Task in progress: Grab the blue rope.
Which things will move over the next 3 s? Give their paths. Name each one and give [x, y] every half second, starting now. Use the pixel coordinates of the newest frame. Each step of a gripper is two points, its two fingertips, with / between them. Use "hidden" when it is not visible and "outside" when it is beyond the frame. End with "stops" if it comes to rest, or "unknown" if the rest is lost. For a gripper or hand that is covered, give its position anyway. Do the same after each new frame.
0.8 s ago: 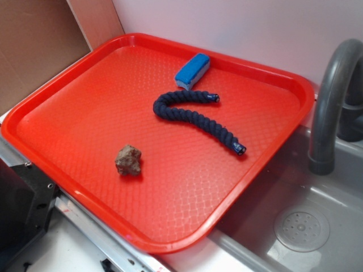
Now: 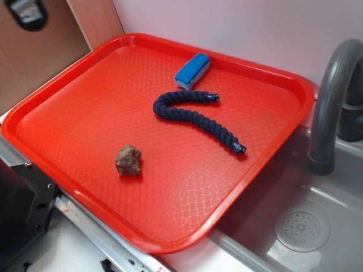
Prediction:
dark blue rope: [194, 116] [194, 116] [194, 116] [194, 116] [196, 115] [175, 92] [137, 55]
robot's right gripper: outside/[51, 17] [159, 23]/[144, 62] [221, 82]/[191, 113] [228, 110]/[198, 137] [221, 118]/[202, 137] [208, 118]/[199, 130] [148, 56]/[148, 70]

